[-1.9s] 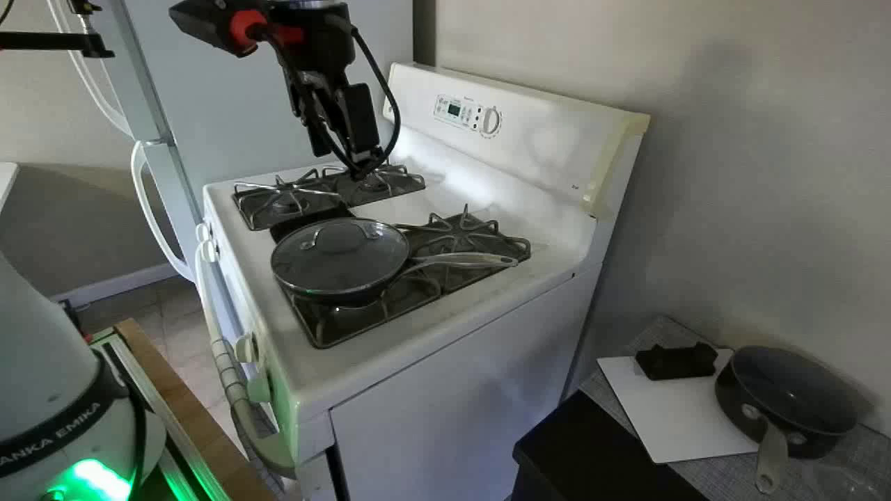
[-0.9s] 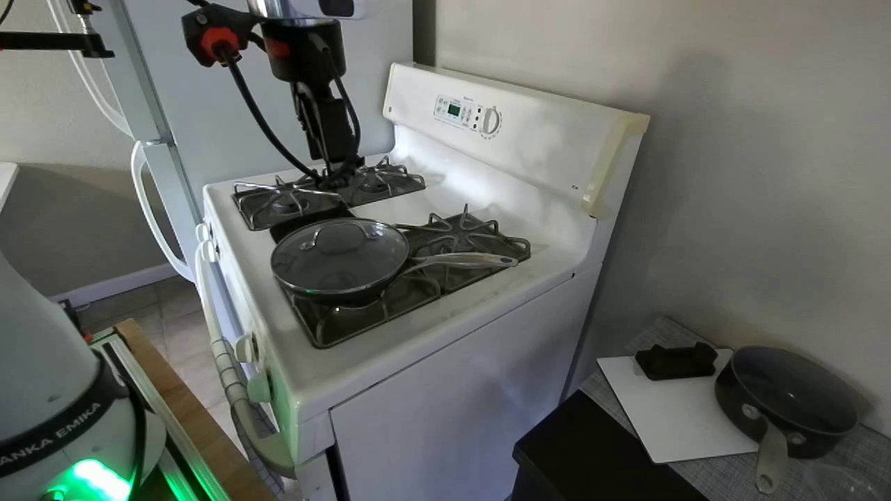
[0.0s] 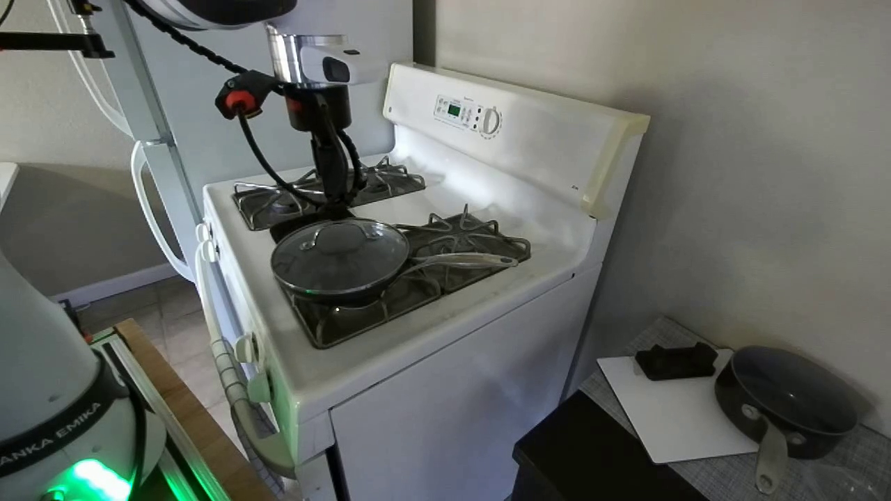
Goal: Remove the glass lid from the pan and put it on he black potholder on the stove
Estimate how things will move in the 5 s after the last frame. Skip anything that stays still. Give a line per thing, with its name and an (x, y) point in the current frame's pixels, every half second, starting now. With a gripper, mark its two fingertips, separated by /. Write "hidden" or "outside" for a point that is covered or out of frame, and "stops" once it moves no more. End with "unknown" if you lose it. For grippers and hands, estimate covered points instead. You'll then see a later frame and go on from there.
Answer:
gripper: (341, 219)/(333, 196) (342, 234)/(334, 211) (345, 241)/(338, 220) (348, 246)/(340, 225) (350, 243)/(346, 233) (350, 241)/(347, 234) (350, 239)/(350, 239) (349, 239)/(349, 239) (345, 236)/(345, 235) stops

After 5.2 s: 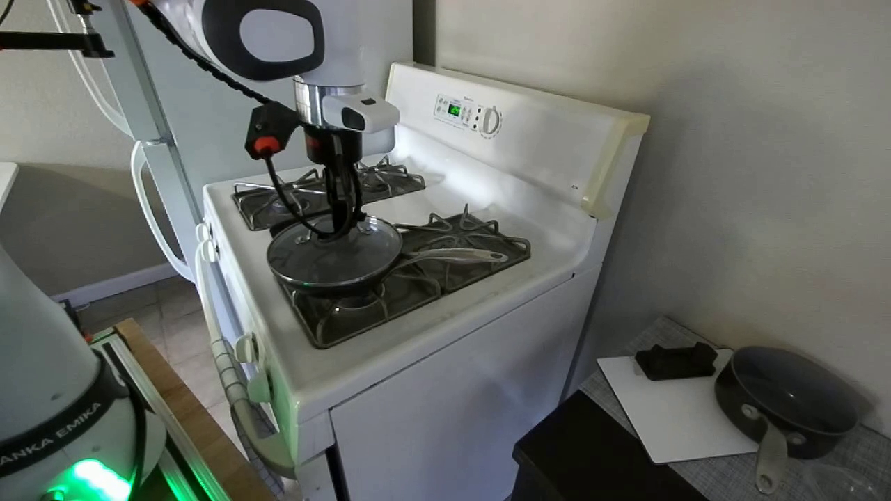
glass lid: (334, 249) (332, 246) (329, 238) (321, 213) (304, 183) (296, 172) (304, 180) (307, 193) (310, 205) (314, 212) (317, 215)
gripper: (343, 235)/(343, 235) (340, 232)/(340, 232) (339, 226)/(339, 226) (329, 201)/(329, 201) (310, 168)/(310, 168) (300, 158)/(299, 157) (310, 168)/(309, 168) (310, 183)/(310, 183) (315, 197)/(315, 197) (320, 203)/(320, 203) (324, 206)/(324, 206)

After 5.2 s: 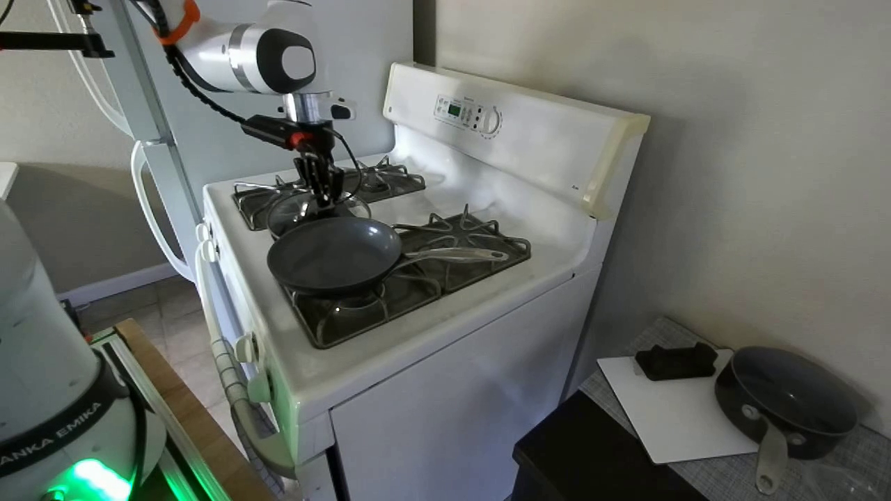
gripper: (326, 208)/(326, 208) (328, 209)/(328, 209) (327, 209)/(327, 209) (326, 206)/(325, 206) (326, 206)/(326, 206) (328, 207)/(328, 207) (332, 221)/(317, 219) (340, 217)/(311, 213) (330, 213)/(301, 204) (325, 190)/(296, 179) (304, 140)/(273, 130)

